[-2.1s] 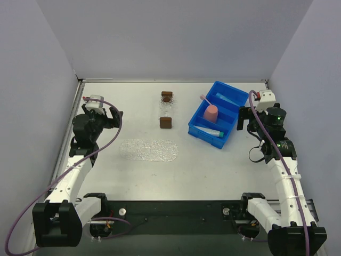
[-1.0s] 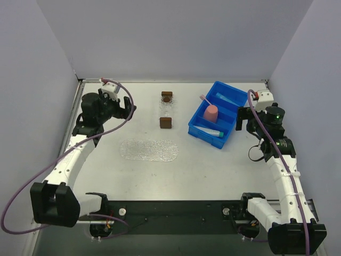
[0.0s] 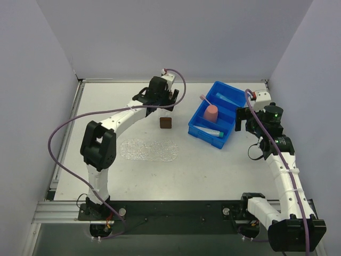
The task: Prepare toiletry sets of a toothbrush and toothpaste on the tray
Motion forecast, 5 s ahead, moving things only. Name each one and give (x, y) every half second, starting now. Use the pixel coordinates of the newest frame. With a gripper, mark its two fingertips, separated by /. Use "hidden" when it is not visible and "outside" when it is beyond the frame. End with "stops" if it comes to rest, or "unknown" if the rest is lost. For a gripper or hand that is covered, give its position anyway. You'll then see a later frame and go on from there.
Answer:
clear toothbrush holder with wooden ends: (166, 109) (166, 109) (166, 109) (166, 109) (166, 109) (165, 109) (159, 110) (146, 120) (139, 139) (139, 146) (140, 147)
robot's left gripper: (156, 98)/(172, 104) (158, 102)/(174, 106) (159, 102)/(175, 106) (158, 102)/(174, 106) (158, 103)/(174, 106) (159, 107)/(173, 110) (156, 108)/(169, 115) (143, 115)/(151, 127) (140, 133)/(139, 148) (143, 140)/(141, 155) (143, 140)/(141, 154)

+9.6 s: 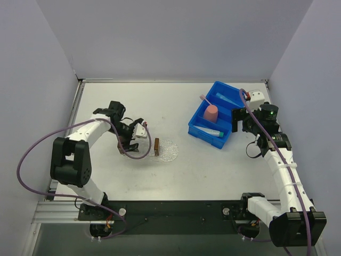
robot's left gripper: (142, 136)/(139, 152) (143, 132)/(142, 150) (138, 117)/(146, 134) (121, 105)/(136, 116) (117, 105)/(134, 114) stops
robot's right gripper: (231, 121)/(251, 117) (231, 121)/(251, 117) (232, 118)/(252, 115) (226, 107)/(245, 103) (214, 107)/(232, 103) (207, 109)/(223, 105) (204, 114)/(218, 110) (205, 113)/(215, 110) stops

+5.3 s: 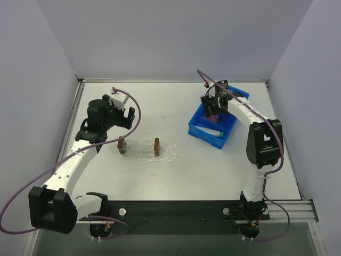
pink cup: (212, 113) (217, 102) (210, 94) (196, 87) (189, 86) (187, 89) (184, 92) (181, 98) (171, 107) (173, 123) (174, 133)
robot's left gripper: (118, 108)/(135, 116) (121, 107)/(138, 115) (138, 95)/(152, 104) (165, 93)/(171, 100) (173, 92)/(175, 97) (178, 94)/(178, 97) (178, 97)/(178, 97) (176, 103)/(176, 103) (167, 114)/(167, 114) (169, 129)/(169, 130) (170, 143)/(170, 143)
robot's right gripper: (206, 116)/(216, 113) (213, 100)/(223, 96) (208, 92)/(219, 88) (197, 84)/(204, 80) (192, 85)/(197, 83) (188, 90)/(193, 88) (187, 94)/(191, 90) (190, 100)/(198, 94) (206, 104)/(216, 98) (208, 114)/(220, 108) (215, 120)/(228, 115)

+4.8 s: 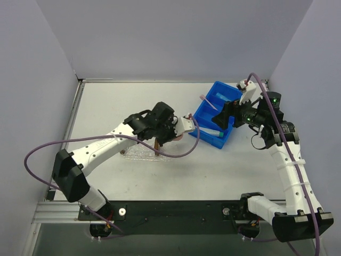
pink cup: (174, 133) hidden hidden (170, 146) stops
robot's left gripper: (170, 139)/(170, 139) (170, 144)/(170, 144) (168, 148)/(168, 148) (167, 151)/(167, 152) (169, 152)/(169, 152) (168, 153)/(168, 153) (167, 152)/(167, 152) (167, 152)/(167, 152) (167, 150)/(167, 153) (168, 147)/(168, 151) (167, 146)/(167, 151)
robot's right gripper: (212, 119)/(225, 113) (219, 122)/(233, 118) (220, 123)/(234, 119) (220, 124)/(233, 120) (222, 123)/(235, 119) stops

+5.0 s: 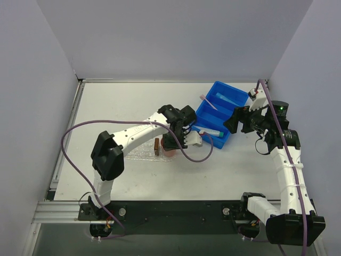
robot's left gripper: (167, 146)/(167, 151) (165, 142)/(165, 148) (155, 130)/(158, 139) (146, 122)/(152, 133) (134, 113)/(142, 123) (127, 105)/(136, 113) (123, 109)/(133, 116) (123, 113)/(132, 119) (121, 111)/(131, 117) (121, 106)/(131, 112) (120, 106)/(130, 112)
robot's right gripper: (224, 123)/(237, 120) (224, 123)/(237, 120) (228, 117)/(242, 115) (222, 108)/(236, 105) (221, 110)/(232, 107) (218, 110)/(227, 105) (215, 113)/(222, 108) (216, 115)/(222, 110) (212, 125)/(218, 120) (209, 129)/(213, 124) (209, 130)/(213, 126)

